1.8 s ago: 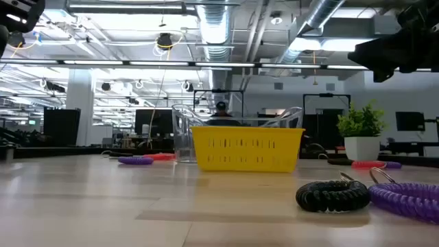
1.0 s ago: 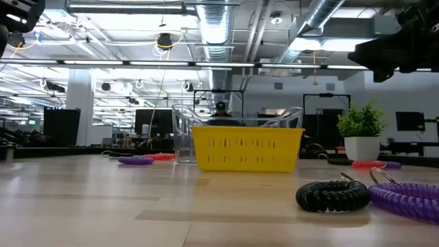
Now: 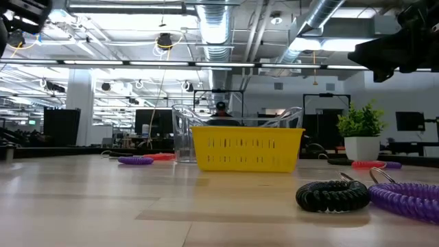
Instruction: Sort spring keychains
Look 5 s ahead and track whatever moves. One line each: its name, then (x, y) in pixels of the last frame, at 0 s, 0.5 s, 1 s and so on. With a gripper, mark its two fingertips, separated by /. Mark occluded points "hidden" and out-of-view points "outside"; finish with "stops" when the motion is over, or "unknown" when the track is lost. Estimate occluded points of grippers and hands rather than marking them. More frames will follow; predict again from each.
robot's left gripper: outside outside (103, 8)/outside (130, 28)/(128, 9) (161, 11)/outside (158, 53)/(161, 42) (130, 99)/(138, 95) (114, 138)/(123, 136) (117, 133)/(126, 133) (117, 146)/(123, 147) (116, 155)/(122, 158)
robot's right gripper: (354, 50)/(348, 56) (354, 50)/(348, 56) (354, 50)/(348, 56) (352, 47)/(347, 54) (355, 9)/(352, 21) (350, 19)/(347, 31) (346, 29)/(344, 40) (346, 29)/(344, 40) (344, 32)/(343, 44) stops

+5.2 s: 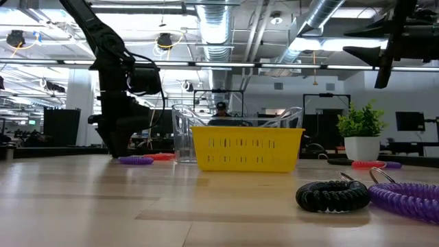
black spring keychain: (121, 155) (128, 155) (128, 155) (128, 155) (128, 155) (128, 155) (127, 153) (136, 133) (152, 94) (173, 70) (189, 65)
robot's left gripper: (117, 155)/(123, 157) (129, 139)/(133, 140) (132, 157)/(135, 158) (134, 150)/(137, 151) (133, 144)/(137, 145) (127, 160)/(130, 161) (129, 156)/(130, 156) (142, 131)/(143, 131) (155, 86)/(155, 85) (178, 61)/(179, 61) (215, 48)/(215, 47)

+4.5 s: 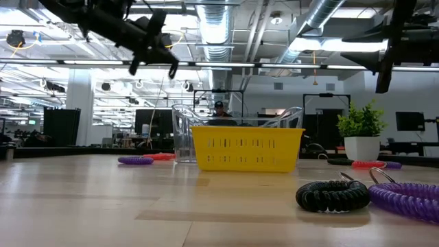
black spring keychain: (173, 70) (189, 65) (204, 59) (217, 83) (226, 109) hidden hidden hidden hidden hidden hidden
robot's left gripper: (178, 61)/(179, 61) (215, 48)/(215, 47) (214, 44)/(214, 43) (221, 75)/(222, 74) (230, 106)/(231, 105) (230, 114)/(232, 114) (230, 115)/(232, 113) (224, 75)/(227, 73) (201, 14)/(203, 10) (177, 41)/(179, 36) (175, 40)/(177, 36)
robot's right gripper: (341, 42)/(340, 53) (341, 43)/(340, 54) (341, 45)/(340, 57) (340, 47)/(339, 59) (340, 49)/(339, 60) (340, 51)/(339, 62) (340, 51)/(339, 62) (339, 62)/(338, 74) (331, 77)/(334, 86) (329, 104)/(333, 109) (337, 145)/(343, 147)

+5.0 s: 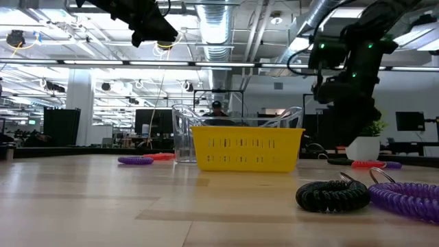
black spring keychain: (340, 161) (339, 161) (339, 161) (338, 161) (339, 161) (340, 161) (340, 161) (340, 161) (336, 153) (326, 134) (316, 115)
robot's right gripper: (337, 145)/(343, 147) (338, 160)/(344, 160) (337, 160)/(342, 159) (336, 162)/(341, 162) (343, 169)/(348, 168) (343, 168)/(344, 168) (342, 168)/(343, 168) (342, 168)/(343, 168) (340, 164)/(342, 164) (334, 145)/(335, 145) (316, 118)/(317, 119)

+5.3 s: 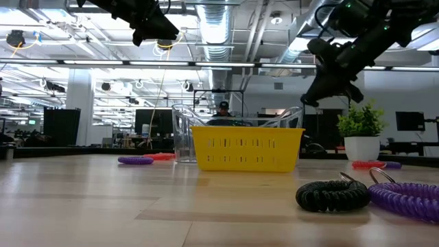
black spring keychain: (310, 103) (284, 103) (258, 104) (237, 104) hidden hidden hidden hidden hidden hidden hidden
robot's left gripper: (176, 38)/(178, 34) (176, 38)/(178, 34) (179, 32)/(180, 27) (178, 32)/(179, 26) stops
robot's right gripper: (304, 99)/(306, 100) (291, 80)/(292, 81) (258, 83)/(259, 84) (228, 108)/(229, 109) (232, 131)/(233, 131) (231, 130)/(233, 131) (232, 131)/(233, 131) (232, 131)/(235, 132) (239, 113)/(242, 114) (262, 54)/(265, 57) (314, 44)/(315, 48)

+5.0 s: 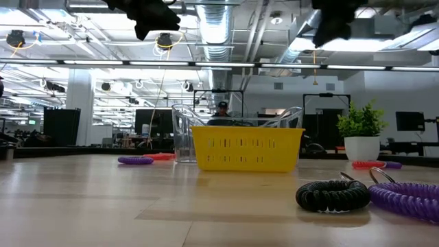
robot's left gripper: (179, 28)/(179, 23) (178, 31)/(179, 26) (178, 30)/(179, 25) (178, 31)/(179, 26) (176, 33)/(177, 29) (175, 36)/(176, 32) stops
robot's right gripper: (314, 44)/(315, 48) (342, 75)/(340, 79) (355, 105)/(352, 109) (353, 113)/(350, 117) (345, 48)/(336, 61) (333, 94)/(322, 107) (338, 147)/(324, 155) (341, 172)/(327, 177) (356, 167)/(339, 174) (355, 166)/(337, 172) (355, 171)/(336, 176)

